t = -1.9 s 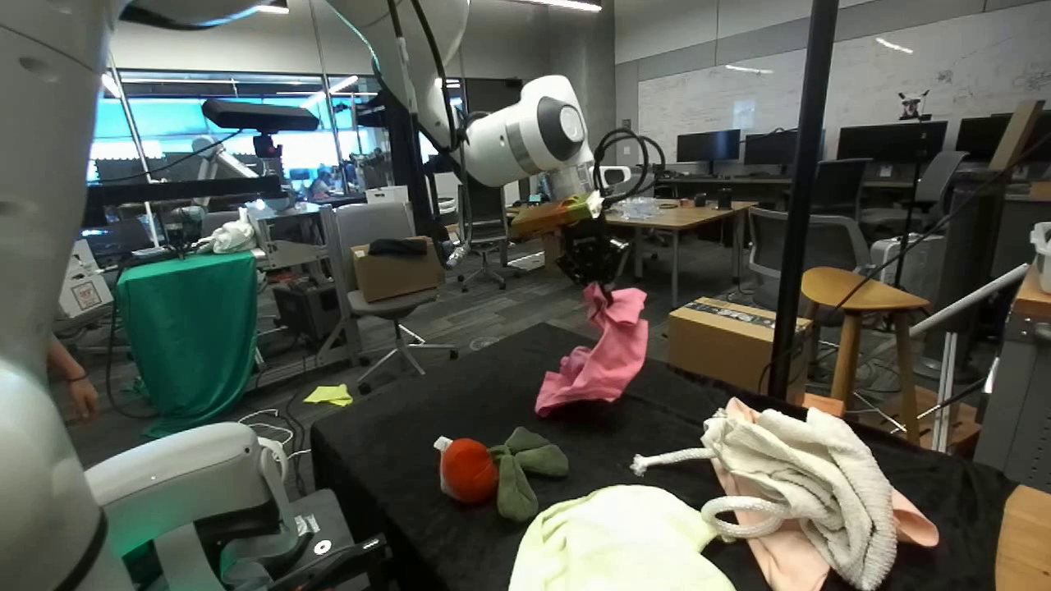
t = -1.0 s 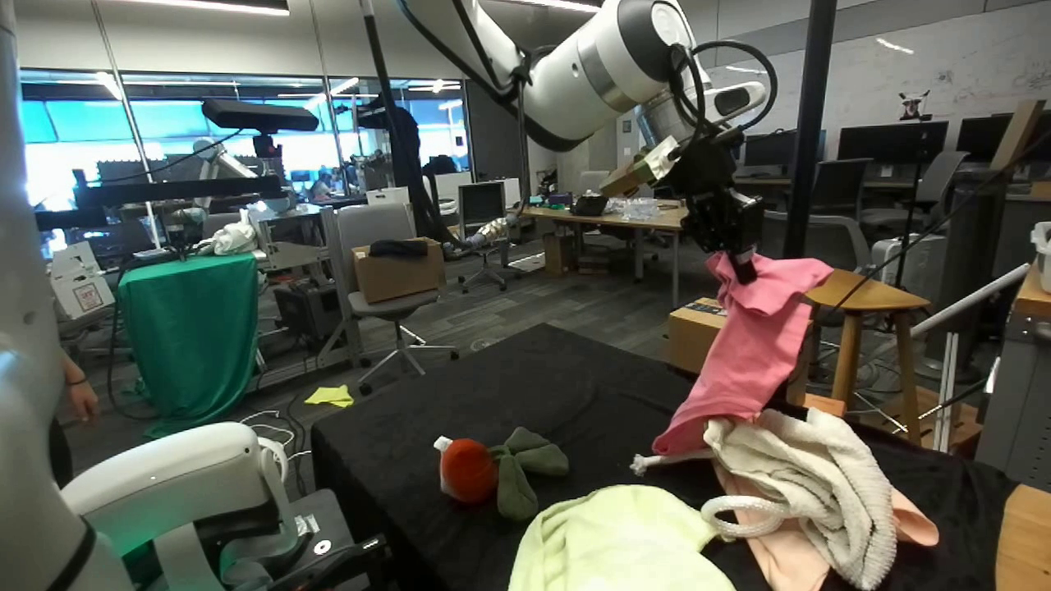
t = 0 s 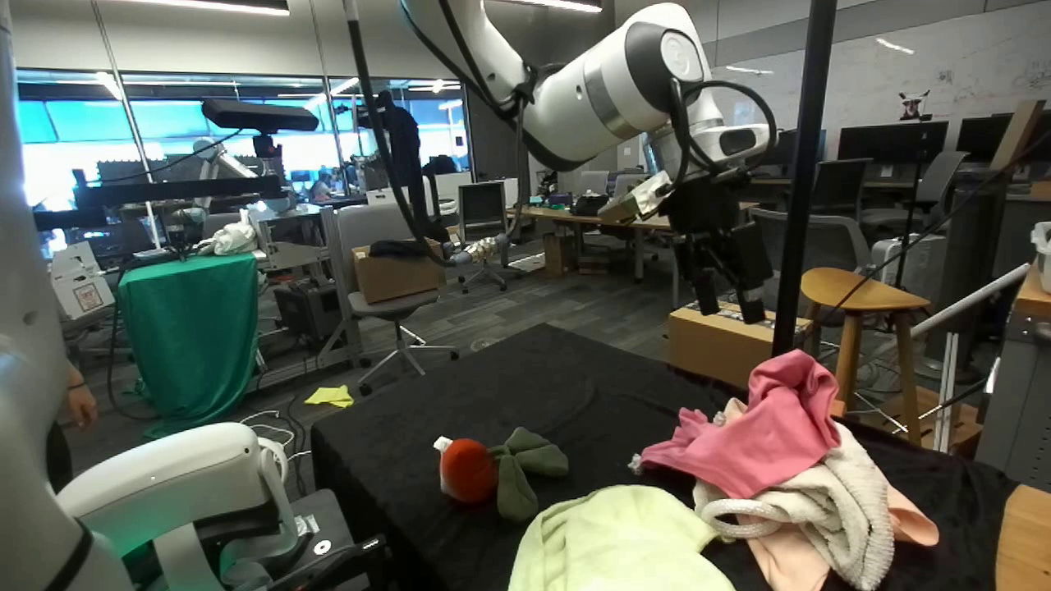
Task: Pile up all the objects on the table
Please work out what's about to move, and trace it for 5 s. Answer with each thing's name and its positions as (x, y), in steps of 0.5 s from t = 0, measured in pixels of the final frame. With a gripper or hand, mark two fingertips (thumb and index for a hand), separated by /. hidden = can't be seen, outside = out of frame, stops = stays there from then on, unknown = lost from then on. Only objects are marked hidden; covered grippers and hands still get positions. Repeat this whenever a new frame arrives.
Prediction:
light green towel: (617, 548) (617, 548) (617, 548) (617, 548) (617, 548) (617, 548) (618, 548) (619, 548) (638, 535) (663, 483) (698, 386)
gripper: (759, 320)/(716, 314) (673, 390)/(631, 369) (607, 475)/(572, 434) (568, 533)/(542, 479) (573, 557)/(549, 499) (607, 560)/(578, 502) (613, 566)/(590, 518) (609, 551)/(602, 536) (624, 497)/(623, 494) (657, 407)/(656, 405) (689, 307)/(687, 306)

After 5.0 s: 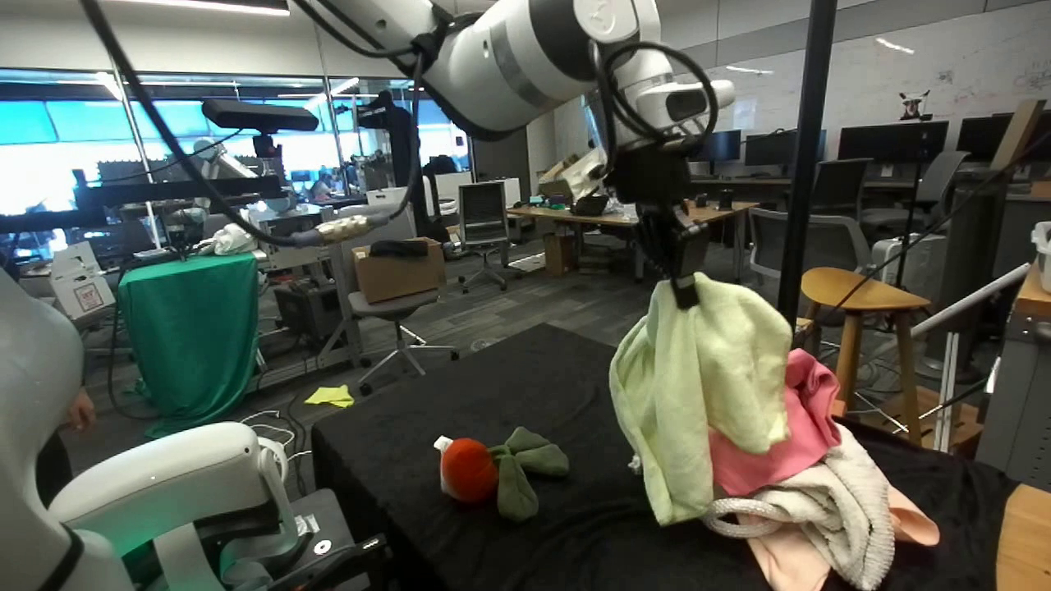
pink cloth: (759, 432) (756, 434) (747, 442) (738, 452) stops
light green towel: (698, 386) (773, 378) (793, 428) (781, 455) stops
human hand: (92, 417)/(82, 430) (90, 419)/(79, 430) (92, 417)/(81, 430) (90, 417)/(79, 430) (88, 419)/(77, 433) (92, 419)/(81, 432) (107, 406)/(98, 419) (117, 397)/(111, 411) stops
gripper: (689, 307)/(687, 306) (778, 290)/(775, 290) (809, 356)/(806, 355) (780, 438)/(777, 436) (783, 438)/(766, 426) (802, 384)/(756, 363) (697, 363)/(659, 345) (558, 406)/(537, 383) (510, 457)/(493, 428) (493, 478)/(481, 444) (475, 479)/(471, 442)

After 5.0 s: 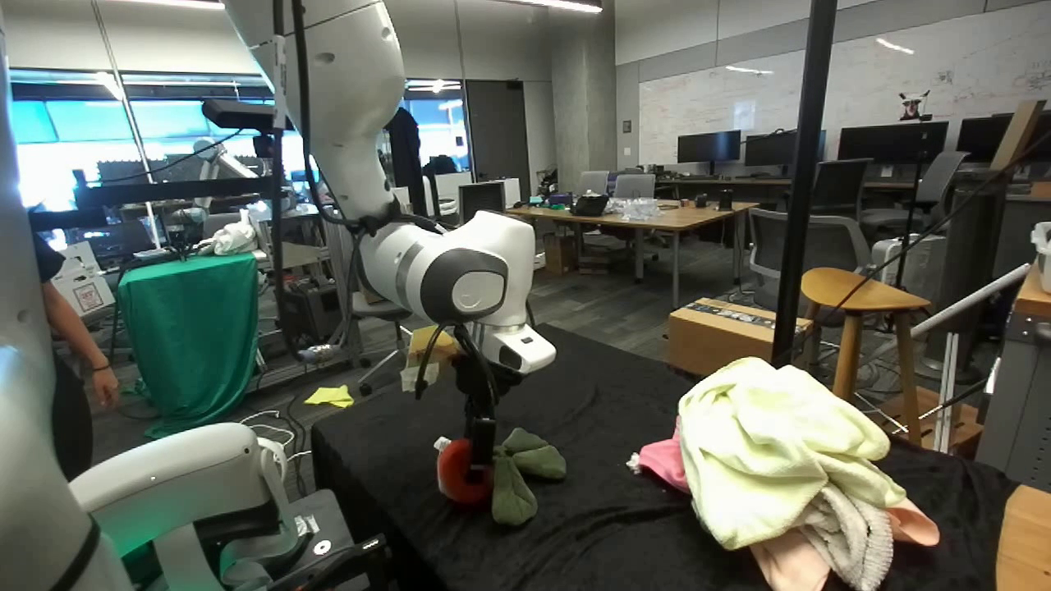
light green towel: (777, 451) (777, 451) (777, 451) (777, 451) (777, 451) (777, 452) (777, 461) (775, 479) stops
red plush radish with green leaves: (496, 473) (497, 471) (502, 466) (538, 449) (636, 394) (715, 345) (767, 375) (760, 423) (759, 420) (757, 416) (752, 413)
human hand: (117, 394)/(112, 409) (117, 396)/(110, 410) (115, 397)/(108, 412) (109, 406)/(100, 419) (100, 410)/(90, 425) (90, 417)/(79, 430) (92, 415)/(81, 428) (95, 414)/(84, 429) (95, 417)/(83, 431) stops
gripper: (475, 479)/(471, 442) (477, 480)/(474, 452) (480, 471)/(479, 462) (526, 443)/(525, 437) (619, 386)/(616, 380) (707, 333)/(702, 329) (762, 369)/(755, 365) (748, 435)/(742, 429) (744, 441)/(738, 434) (770, 431)/(740, 405) (768, 394)/(724, 367)

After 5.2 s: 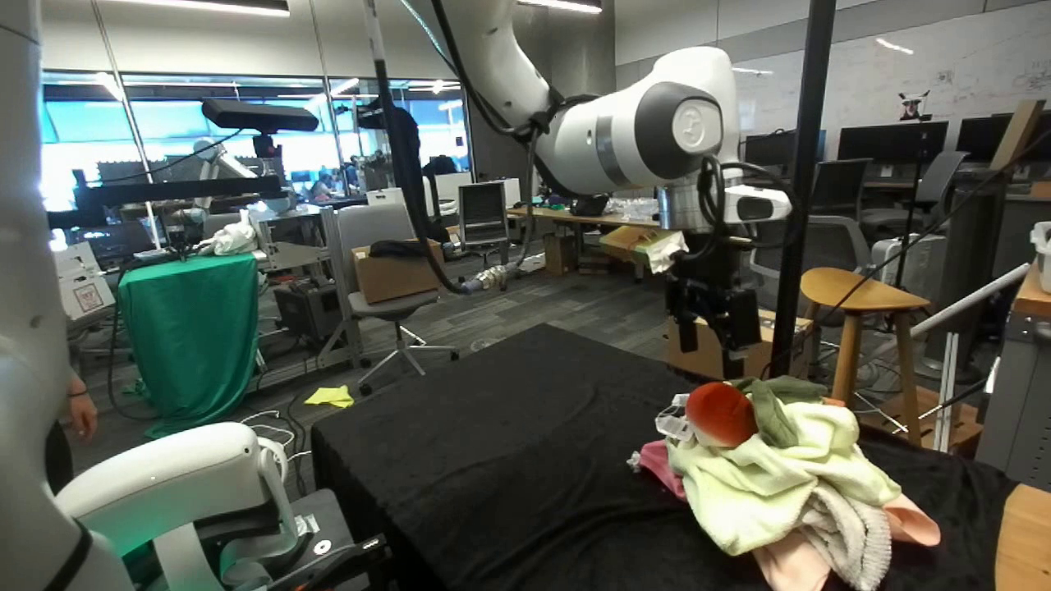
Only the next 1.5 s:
gripper: (736, 377)/(693, 353) (607, 324)/(565, 312) (533, 299)/(491, 289) (501, 308)/(458, 297)

